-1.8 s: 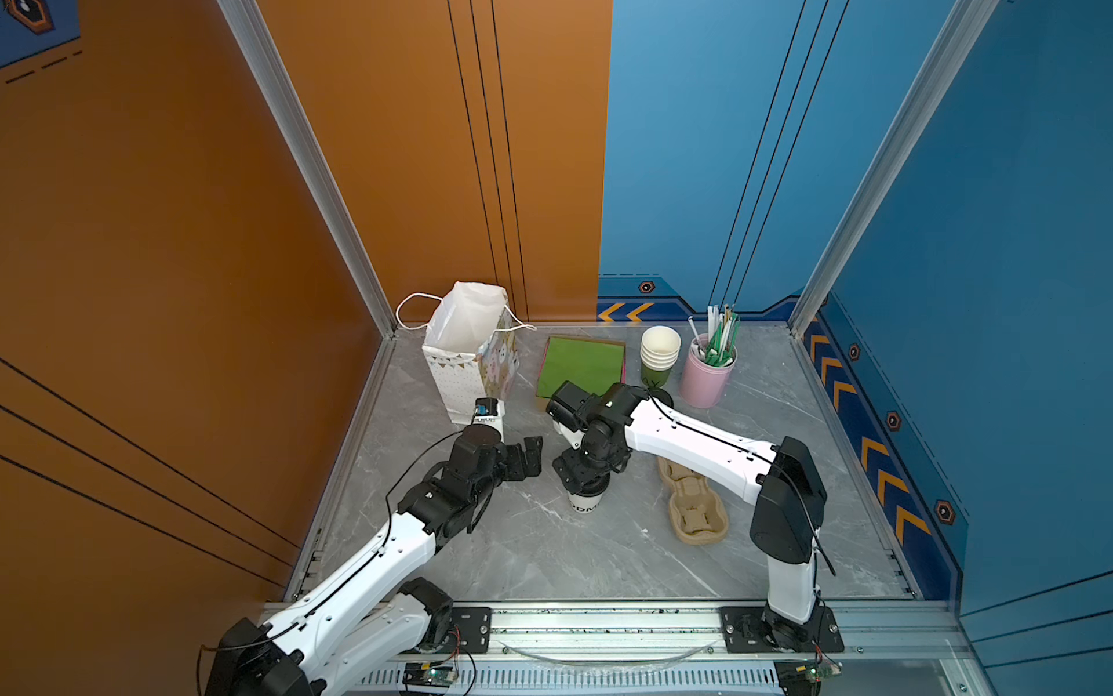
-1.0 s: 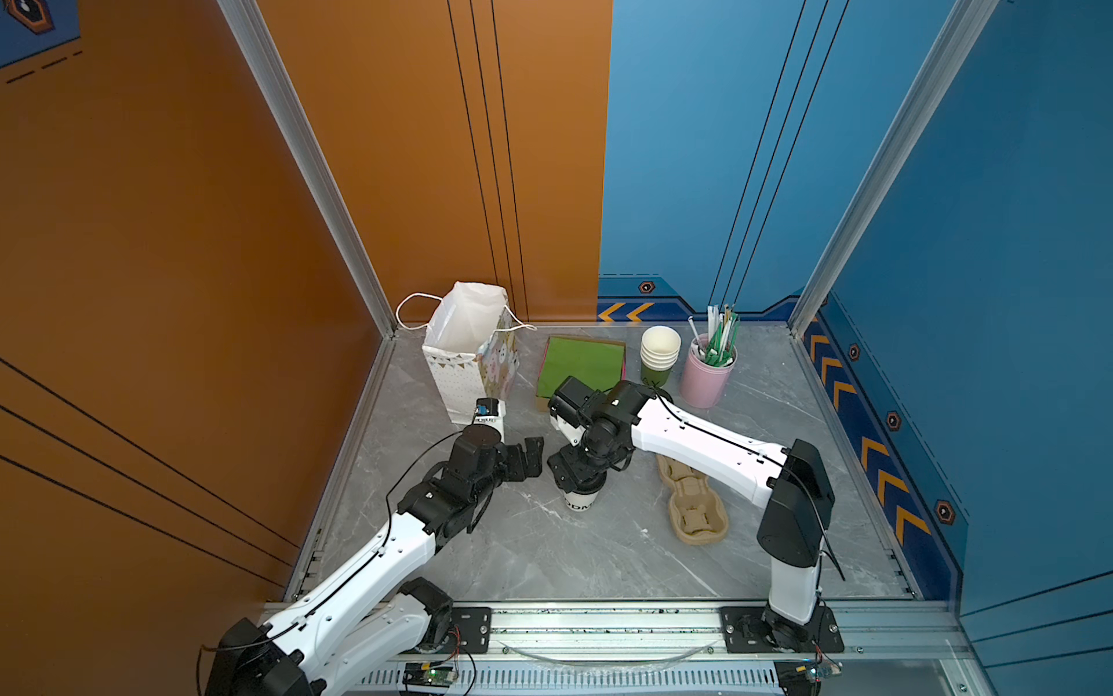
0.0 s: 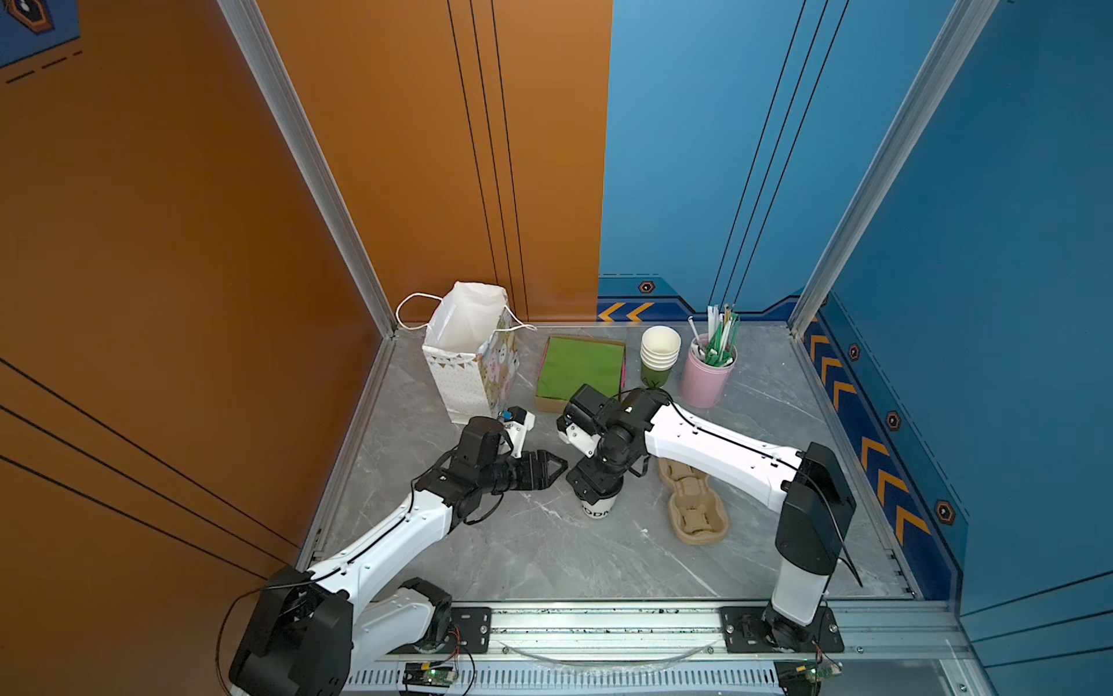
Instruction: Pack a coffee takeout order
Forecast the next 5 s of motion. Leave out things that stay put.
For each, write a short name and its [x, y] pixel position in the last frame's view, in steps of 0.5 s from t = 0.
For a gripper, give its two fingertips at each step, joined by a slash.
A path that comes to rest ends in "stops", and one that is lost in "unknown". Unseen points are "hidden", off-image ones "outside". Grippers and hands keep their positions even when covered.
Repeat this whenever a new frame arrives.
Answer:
robot's left gripper: [545, 466]/[566, 465] [558, 467]/[577, 466] [563, 474]/[582, 473] [570, 472]/[590, 471] [567, 466]/[587, 464] [561, 458]/[583, 459] [572, 471]/[595, 473] [571, 473]/[594, 474] [569, 472]/[593, 473] [561, 457]/[588, 458] [541, 446]/[568, 445]
robot's right gripper: [580, 497]/[611, 465] [578, 495]/[609, 463] [579, 494]/[610, 461] [581, 493]/[612, 462] [579, 484]/[611, 453] [614, 453]/[655, 434] [614, 465]/[656, 451] [612, 472]/[654, 459] [612, 472]/[654, 461] [598, 450]/[640, 439] [595, 447]/[637, 435]

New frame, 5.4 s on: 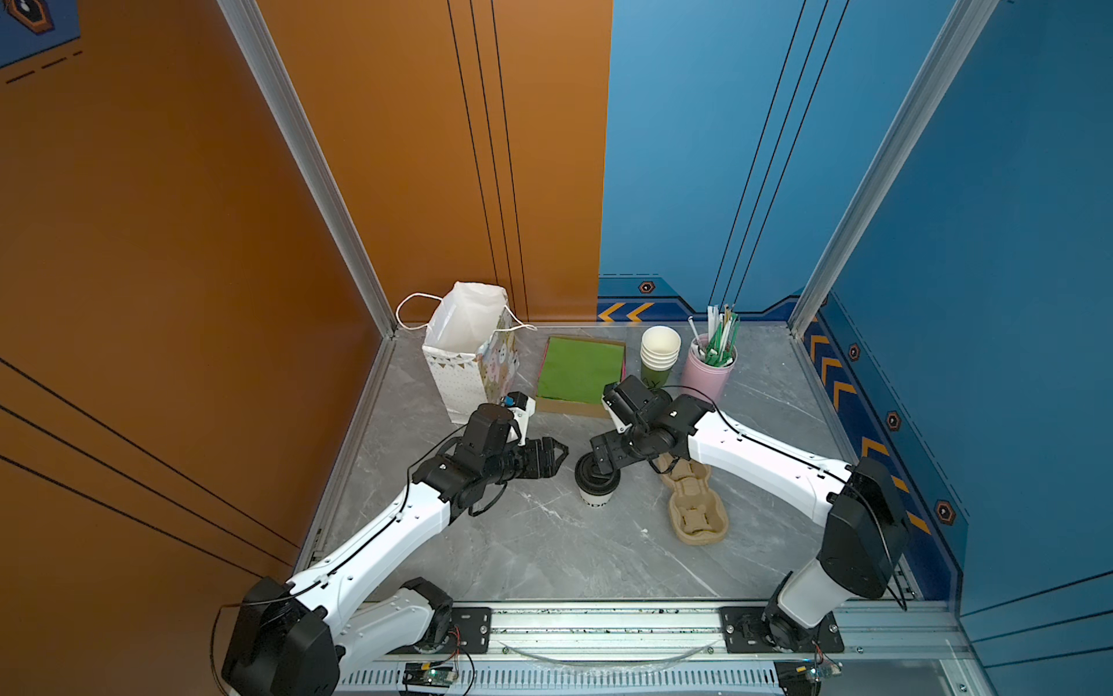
white coffee cup with black lid: [596, 478] [596, 478] [596, 478] [596, 480] [602, 470] [610, 452] [619, 435] [622, 425] stops
robot's left gripper: [539, 451]/[567, 451] [535, 454]/[563, 453] [518, 447]/[555, 446] [513, 446]/[550, 444] [513, 449]/[550, 447] [513, 450]/[550, 447] [512, 451]/[549, 449] [508, 449]/[545, 446] [500, 449]/[539, 447] [484, 388]/[528, 393] [489, 408]/[532, 413]
robot's right gripper: [596, 458]/[637, 444] [594, 459]/[635, 443] [579, 451]/[619, 424] [577, 489]/[610, 455] [581, 491]/[614, 458] [583, 491]/[613, 461] [599, 455]/[632, 434] [607, 434]/[643, 416] [603, 407]/[642, 389] [651, 402]/[699, 387] [690, 473]/[728, 467]

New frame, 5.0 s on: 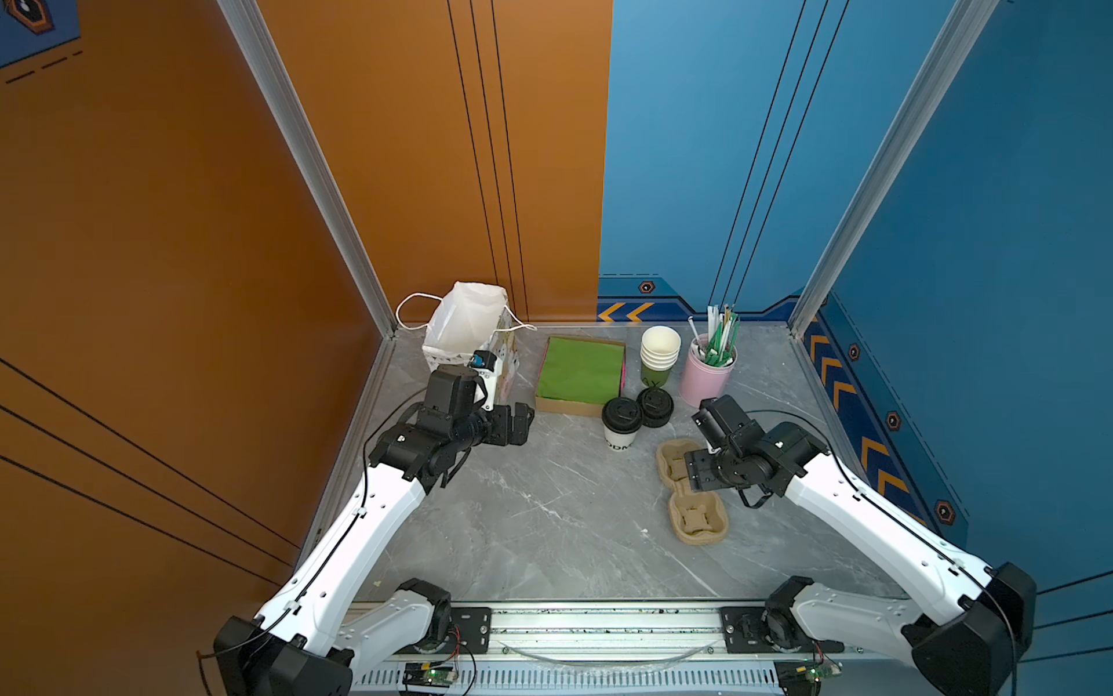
brown pulp cup carrier: [692, 491] [692, 491] [692, 491] [692, 490] [693, 487] [695, 478] [703, 452] [697, 437] [688, 435] [686, 436] [686, 447]
robot's left gripper: [489, 408]/[532, 413] [488, 424]/[531, 430] [489, 426]/[531, 431] [489, 427]/[531, 432] [488, 429]/[530, 434] [488, 429]/[530, 434] [472, 346]/[520, 355] [430, 310]/[469, 314] [420, 311]/[449, 311] [429, 311]/[442, 310] [442, 312]/[442, 312]
robot's right gripper: [690, 473]/[728, 467] [679, 483]/[706, 479] [681, 488]/[702, 485] [682, 489]/[698, 487] [683, 486]/[698, 484] [688, 479]/[704, 477] [699, 448]/[716, 447] [686, 436]/[703, 435] [678, 435]/[696, 434] stops

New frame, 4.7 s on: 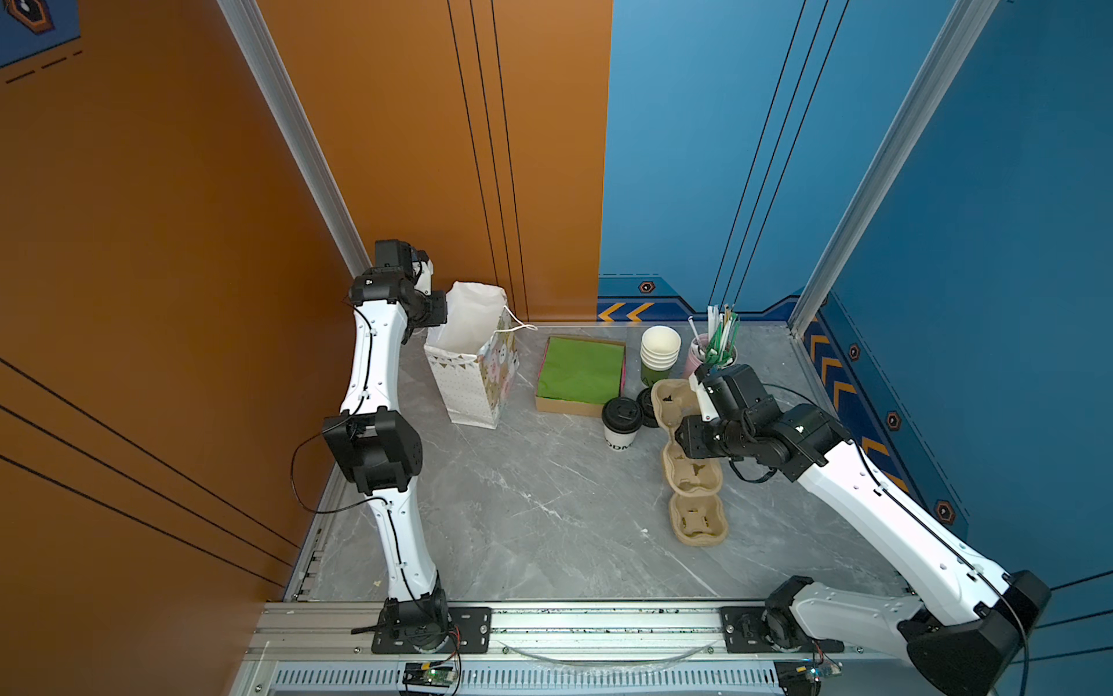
white paper bag: [473, 355] [475, 360] [477, 366] [478, 371] [479, 375] [482, 378] [483, 378] [483, 378] [484, 380] [487, 391] [494, 400]
brown pulp cup carrier: [685, 437] [686, 453] [687, 470] [687, 481] [687, 482] [687, 483] [685, 482] [684, 482] [686, 476] [692, 438] [633, 399]
robot's left gripper: [435, 314]/[441, 314] [446, 314]/[446, 314] [450, 320]/[450, 320] [451, 329]/[451, 329] [451, 334]/[451, 334] [452, 336]/[452, 336] [452, 338]/[452, 338] [452, 338]/[452, 338] [452, 341]/[452, 341] [454, 355]/[454, 355] [459, 371]/[459, 371]
robot's right gripper: [676, 437]/[693, 435] [674, 432]/[692, 432] [672, 463]/[702, 462] [676, 477]/[700, 482] [676, 476]/[695, 483] [677, 476]/[693, 483] [675, 476]/[690, 484] [675, 476]/[687, 482] [679, 470]/[692, 475] [685, 432]/[696, 438] [622, 388]/[635, 390]

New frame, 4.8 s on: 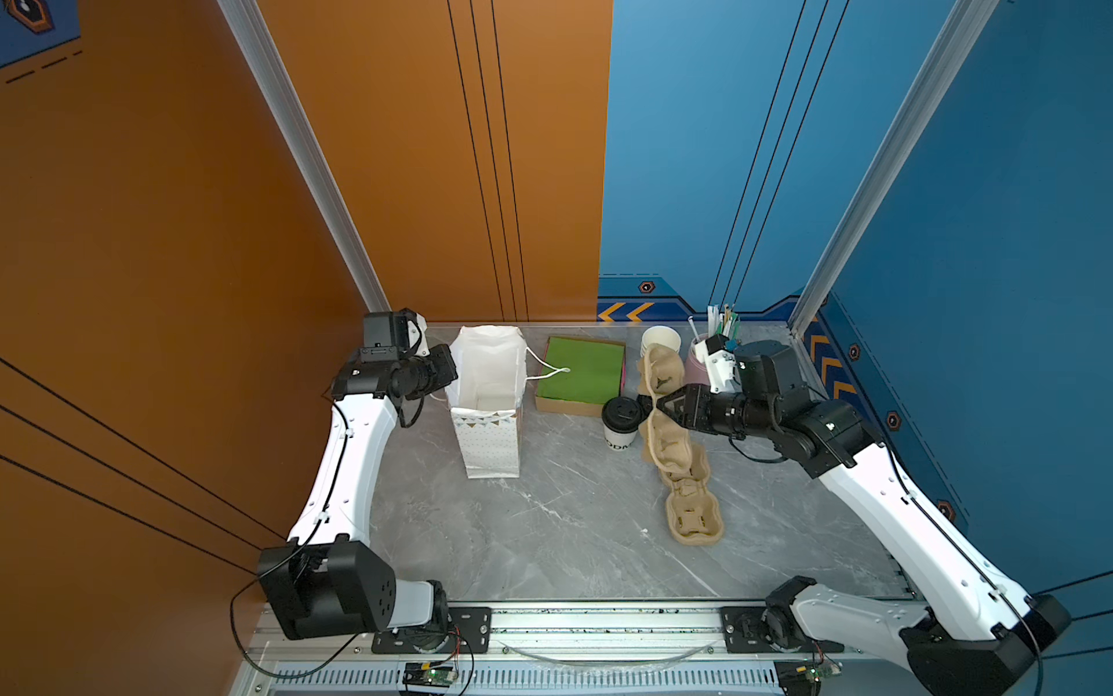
white paper bag: [489, 400] [501, 400] [509, 401] [512, 402] [513, 405] [514, 410] [517, 413] stops
brown pulp cup carrier: [664, 409] [586, 384] [532, 365] [514, 361] [512, 368] [510, 378] [510, 385] [512, 390] [515, 399] [519, 412] [522, 421]
robot's left gripper: [454, 367]/[454, 367] [467, 375]/[467, 375] [477, 376]/[477, 376] [479, 378]/[479, 378] [482, 380]/[482, 380] [482, 382]/[482, 382] [480, 385]/[480, 385] [482, 390]/[482, 390] stops
robot's right gripper: [658, 404]/[670, 407] [571, 380]/[584, 380] [521, 361]/[535, 361] [508, 360]/[522, 361] [504, 367]/[518, 366] [503, 379]/[518, 377] [503, 388]/[518, 386] [509, 392]/[525, 389] [510, 403]/[526, 399] [510, 416]/[525, 412] [509, 428]/[523, 424]

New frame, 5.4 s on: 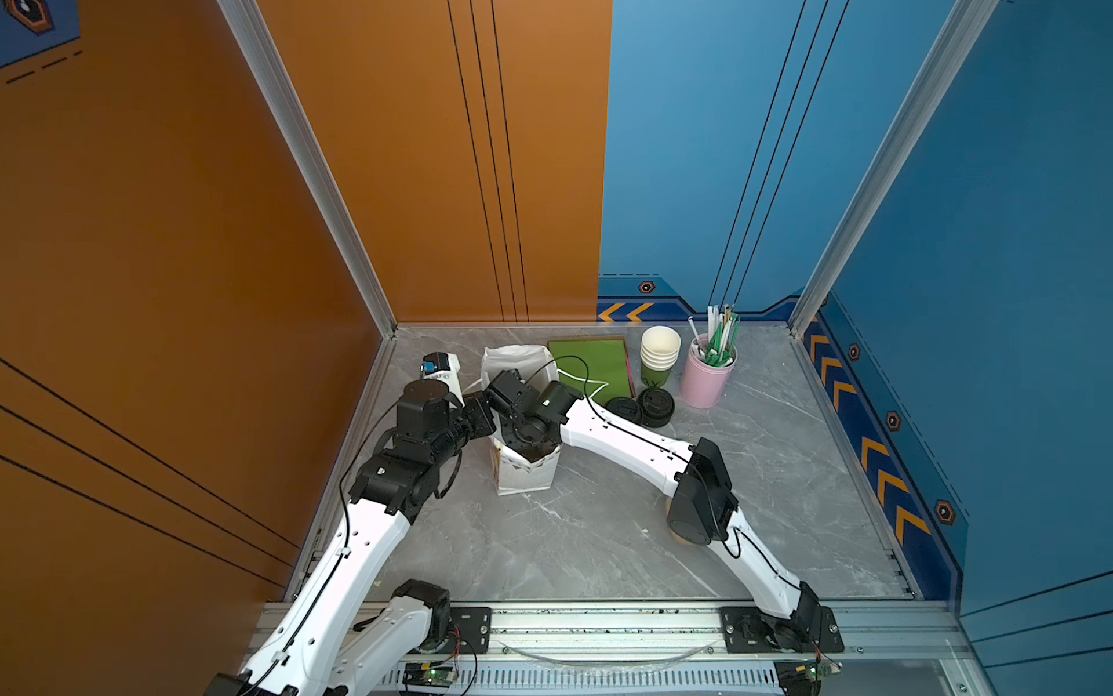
white paper bag: [523, 418] [523, 421] [523, 423] [519, 416] [511, 417] [519, 430] [521, 432] [517, 429] [517, 439] [517, 445] [520, 452]
brown pulp cup carrier: [523, 425] [523, 428] [523, 430] [522, 427] [518, 430] [522, 443] [523, 444] [521, 441] [519, 447] [518, 452] [520, 457]
robot's left gripper: [491, 396]/[491, 396] [489, 399]/[489, 399] [487, 403]/[487, 403] [485, 403]/[485, 403] [477, 413]/[477, 413] [509, 439]/[509, 439] [510, 440]/[510, 440] [510, 431]/[510, 431] [500, 432]/[500, 432] [493, 429]/[493, 429] [489, 429]/[489, 429]

